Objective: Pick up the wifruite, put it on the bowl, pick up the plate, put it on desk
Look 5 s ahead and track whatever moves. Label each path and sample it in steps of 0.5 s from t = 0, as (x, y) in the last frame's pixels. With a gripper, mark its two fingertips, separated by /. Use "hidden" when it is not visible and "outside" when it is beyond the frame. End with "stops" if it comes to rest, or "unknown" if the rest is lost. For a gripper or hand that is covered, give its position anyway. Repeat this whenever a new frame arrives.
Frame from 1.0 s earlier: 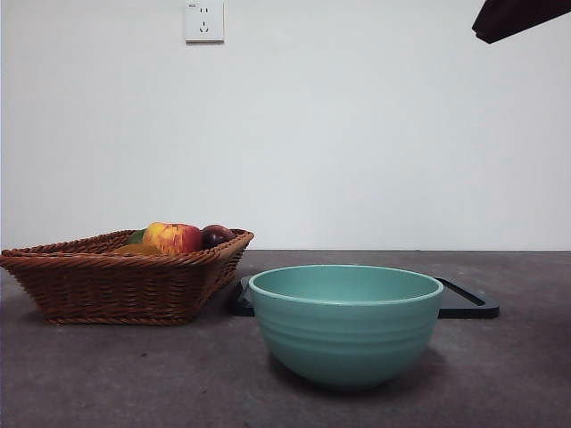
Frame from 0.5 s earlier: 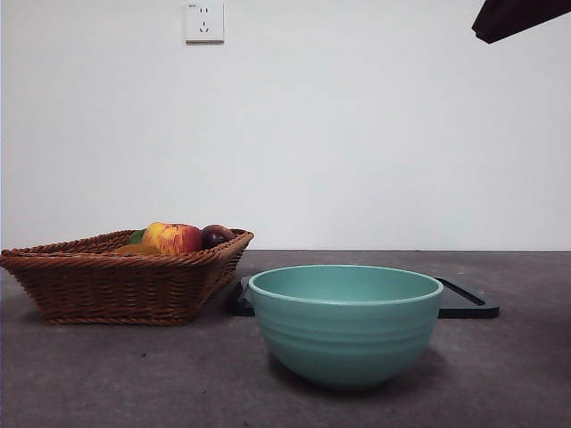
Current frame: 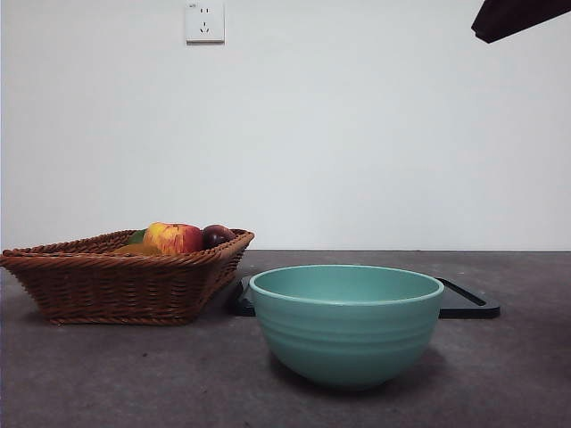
black robot gripper: (473, 29)/(482, 39) (473, 29)/(482, 39) (472, 27)/(481, 38) (489, 19)/(497, 29) (558, 6)/(562, 14) outside outside outside outside outside outside

